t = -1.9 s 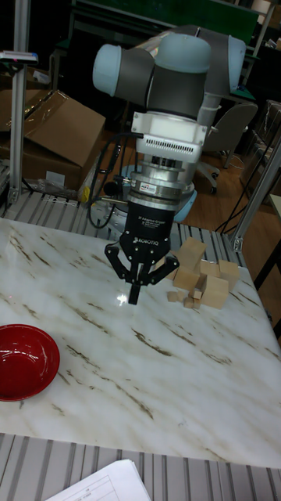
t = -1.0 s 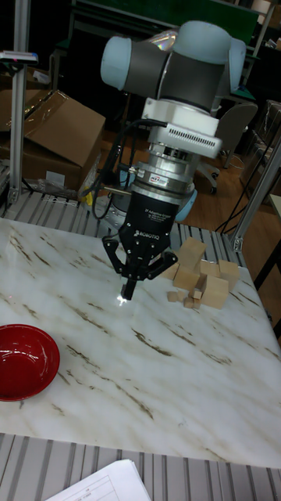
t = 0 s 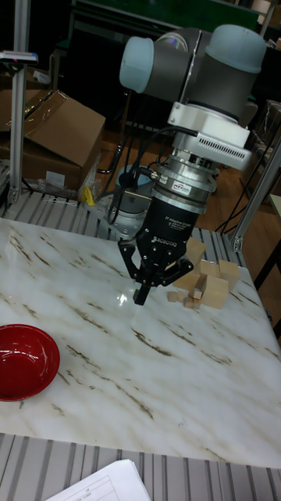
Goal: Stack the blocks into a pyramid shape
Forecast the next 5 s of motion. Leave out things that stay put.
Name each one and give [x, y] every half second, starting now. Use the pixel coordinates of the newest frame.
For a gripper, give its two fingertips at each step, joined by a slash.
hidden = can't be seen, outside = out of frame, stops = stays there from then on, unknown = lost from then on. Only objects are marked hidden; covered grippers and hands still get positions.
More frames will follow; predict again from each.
black two-finger gripper: [137, 303]/[140, 304] [138, 306]/[141, 307] [139, 309]/[142, 310] [145, 313]/[148, 314] [151, 317]/[154, 318] [162, 318]/[166, 318] [174, 318]/[178, 318] [184, 318]/[187, 318] [190, 317]/[194, 317] [195, 315]/[198, 315] [193, 312]/[197, 312]

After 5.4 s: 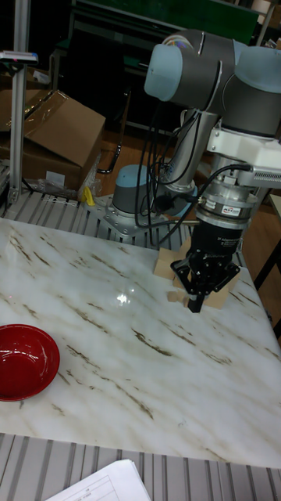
black two-finger gripper: [192, 310]/[196, 310] [190, 309]/[194, 309] [188, 307]/[192, 307] [186, 305]/[190, 306] [179, 304]/[183, 304] [180, 306]/[184, 306] [187, 310]/[191, 311] [194, 314]/[198, 315] [194, 316]/[197, 317] [194, 318]/[197, 318] [196, 322]/[200, 322]

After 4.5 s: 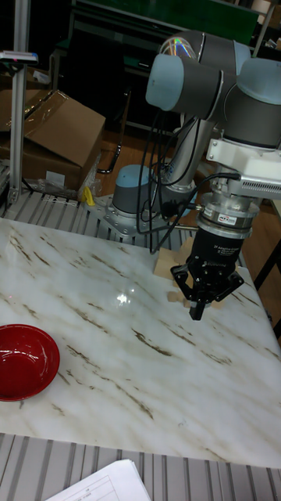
black two-finger gripper: [194, 318]/[197, 318] [196, 322]/[200, 322] [199, 325]/[203, 326] [201, 327]/[204, 328] [201, 329]/[205, 329] [202, 330]/[206, 331] [204, 331]/[207, 332] [206, 333]/[209, 333] [206, 333]/[209, 333] [205, 333]/[209, 334] [200, 334]/[203, 334]

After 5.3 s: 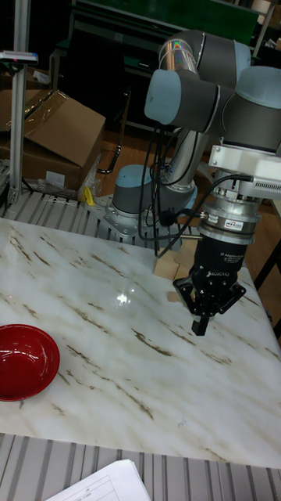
black two-finger gripper: [197, 334]/[200, 334] [186, 324]/[189, 324] [180, 313]/[184, 314] [176, 304]/[179, 304] [173, 297]/[176, 297] [170, 290]/[174, 291] [167, 285]/[171, 286] [164, 280]/[168, 281] [167, 273]/[171, 273] [175, 267]/[178, 267] [182, 262]/[185, 262]

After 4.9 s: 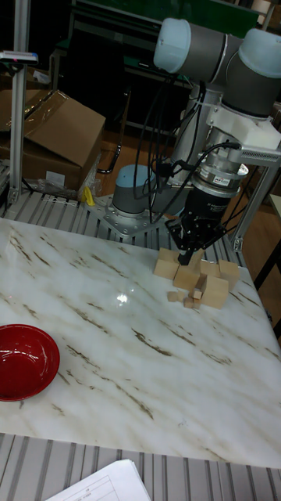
black two-finger gripper: [182, 263]/[185, 263] [181, 257]/[185, 257] [181, 251]/[184, 251] [179, 247]/[183, 248] [178, 244]/[181, 245] [181, 252]/[185, 252] [186, 262]/[190, 261] [189, 267]/[192, 267] [192, 268]/[195, 267] [196, 267]/[198, 266] [197, 265]/[200, 264]

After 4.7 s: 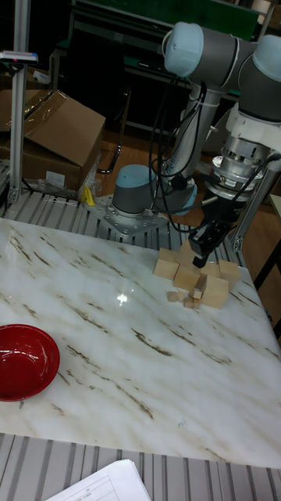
black two-finger gripper: [198, 266]/[200, 265] [197, 264]/[200, 263] [197, 262]/[199, 260] [200, 258]/[202, 257] [207, 253]/[209, 252] [206, 250]/[208, 249] [206, 247]/[208, 245] [207, 245]/[208, 243] [210, 245]/[211, 243] [206, 244]/[208, 242] [201, 242]/[202, 241]

